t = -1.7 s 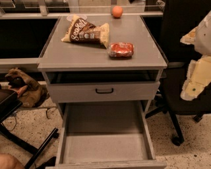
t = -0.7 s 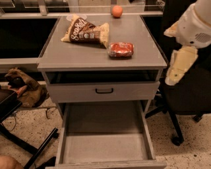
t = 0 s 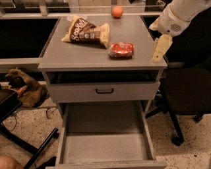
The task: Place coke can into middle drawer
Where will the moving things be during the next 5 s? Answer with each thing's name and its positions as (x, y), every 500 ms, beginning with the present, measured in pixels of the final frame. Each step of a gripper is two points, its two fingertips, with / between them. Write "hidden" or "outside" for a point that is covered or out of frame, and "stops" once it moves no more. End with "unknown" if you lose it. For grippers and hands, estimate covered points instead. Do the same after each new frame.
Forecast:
red coke can: (121, 50) (121, 50) (121, 50) (121, 50) (121, 50) (121, 50) (120, 49) (119, 47) (117, 48) (114, 50) (111, 62)
robot gripper: (154, 62)/(150, 28) (150, 61)/(148, 26) (144, 58)/(144, 24) (137, 55)/(139, 22) (131, 56)/(132, 25) (125, 59)/(125, 29) (122, 57)/(121, 35) (121, 54)/(120, 40) (119, 55)/(118, 40) (118, 59)/(115, 41) (115, 71)/(112, 53)

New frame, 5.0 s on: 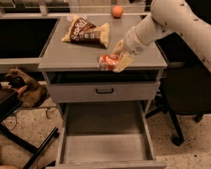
red coke can: (111, 62) (110, 67) (110, 77) (114, 98) (115, 110) (115, 119) (117, 127) (115, 130) (114, 132) stops
robot gripper: (115, 71)/(112, 53) (114, 76)/(111, 58) (114, 86)/(110, 68) (117, 107)/(114, 89) (118, 119)/(115, 102) (118, 127)/(117, 111) (118, 136)/(119, 120) (116, 138)/(118, 124) (114, 140)/(117, 126) (112, 139)/(116, 126) (112, 139)/(116, 126)

